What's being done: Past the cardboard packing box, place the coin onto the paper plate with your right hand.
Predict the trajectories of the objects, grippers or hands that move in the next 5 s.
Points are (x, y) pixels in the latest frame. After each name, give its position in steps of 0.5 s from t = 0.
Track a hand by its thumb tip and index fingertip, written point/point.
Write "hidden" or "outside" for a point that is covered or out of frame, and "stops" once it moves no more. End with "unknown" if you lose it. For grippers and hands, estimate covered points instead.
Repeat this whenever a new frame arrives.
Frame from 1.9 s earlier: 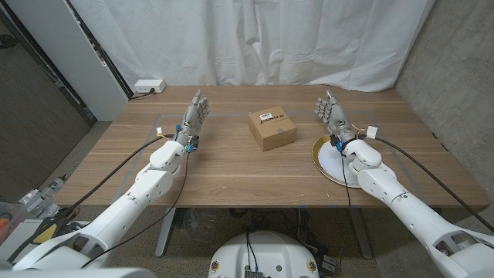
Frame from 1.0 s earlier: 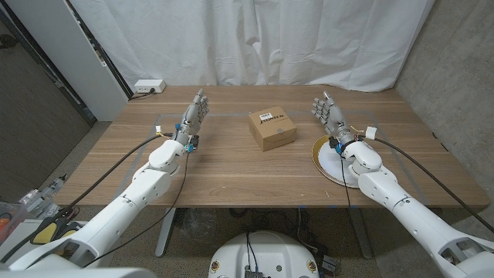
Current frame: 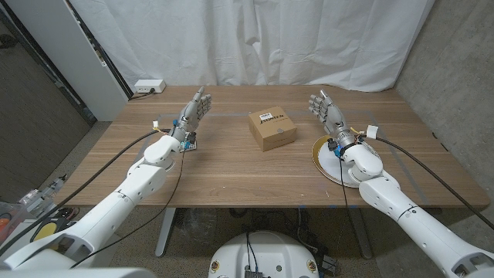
left robot hand: (203, 87)/(209, 95) (202, 86)/(208, 93) (202, 86)/(207, 93) (201, 86)/(206, 93) (200, 86)/(205, 92) (198, 86)/(203, 93) (195, 88)/(200, 94) (191, 89)/(196, 96) (193, 88)/(197, 94) (195, 86)/(199, 92) (198, 86)/(202, 91)
right robot hand: (321, 90)/(312, 96) (321, 89)/(311, 93) (324, 90)/(313, 94) (326, 92)/(314, 95) (325, 96)/(315, 96) (322, 99)/(315, 97) (317, 102)/(313, 98) (313, 105)/(311, 99) (313, 108)/(313, 100) (315, 110)/(316, 101) (313, 112)/(314, 102)

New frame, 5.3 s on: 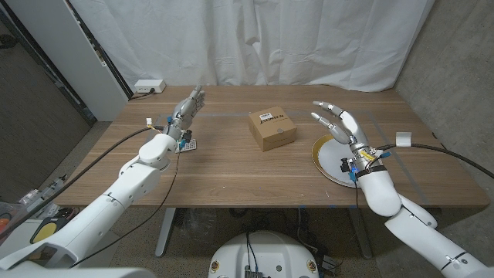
right robot hand: (312, 114)/(313, 103) (306, 115)/(308, 102) (299, 116)/(303, 101) (296, 119)/(300, 104) (295, 122)/(298, 107) (293, 125)/(296, 110) (293, 127)/(295, 112) (293, 130)/(294, 113) (293, 129)/(295, 113) (293, 132)/(293, 115) (292, 133)/(291, 117)

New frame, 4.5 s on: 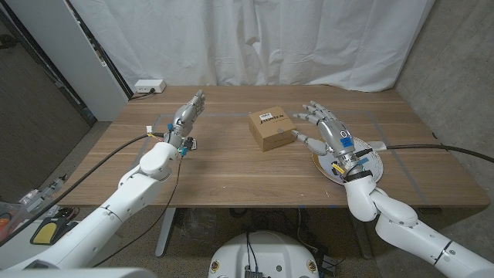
right robot hand: (293, 132)/(293, 115) (292, 133)/(291, 117) (292, 134)/(289, 119) (290, 135)/(287, 120) (289, 135)/(286, 121) (284, 137)/(283, 124) (282, 136)/(280, 124) (280, 134)/(278, 124) stops

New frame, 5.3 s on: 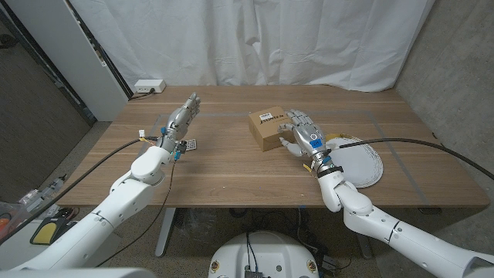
right robot hand: (280, 138)/(278, 129) (280, 138)/(278, 130) (280, 137)/(278, 130) (280, 137)/(278, 130) (281, 137)/(279, 130) (282, 135)/(280, 130) (281, 134)/(281, 130) (281, 132)/(282, 129) (282, 130)/(283, 127) (282, 128)/(283, 125) (282, 126)/(284, 124)

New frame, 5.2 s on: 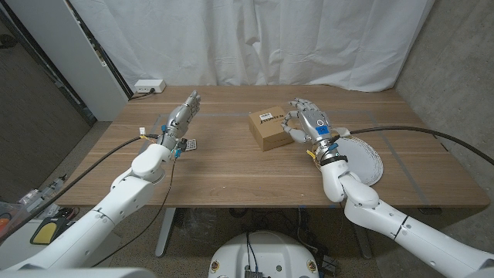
small silver coin: (283, 124) (285, 123) (291, 121) (298, 120) (305, 121) (312, 123) (320, 125) (327, 130) (334, 135) (337, 140) (340, 145)
right robot hand: (283, 125)/(284, 123) (285, 124)/(287, 121) (290, 122)/(292, 119) (297, 121)/(299, 118) (304, 122)/(306, 119) (312, 124)/(314, 121) (319, 126)/(321, 124) (327, 130)/(329, 128) (333, 135)/(336, 133) (336, 141)/(339, 138) (339, 146)/(342, 143)

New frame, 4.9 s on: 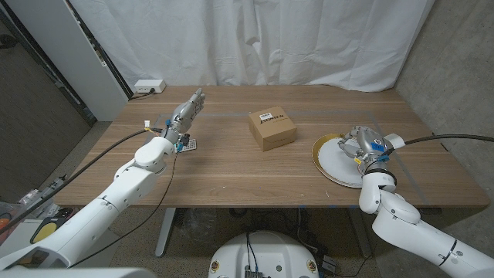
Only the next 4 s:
small silver coin: (340, 144) (343, 150) (342, 151) (341, 152) (341, 154) (341, 158) stops
right robot hand: (339, 144)/(341, 141) (342, 151)/(343, 148) (341, 152)/(342, 148) (340, 153)/(341, 149) (340, 153)/(341, 149) (339, 152)/(342, 145) (337, 148)/(342, 140) (335, 144)/(341, 135) (335, 138)/(342, 129)

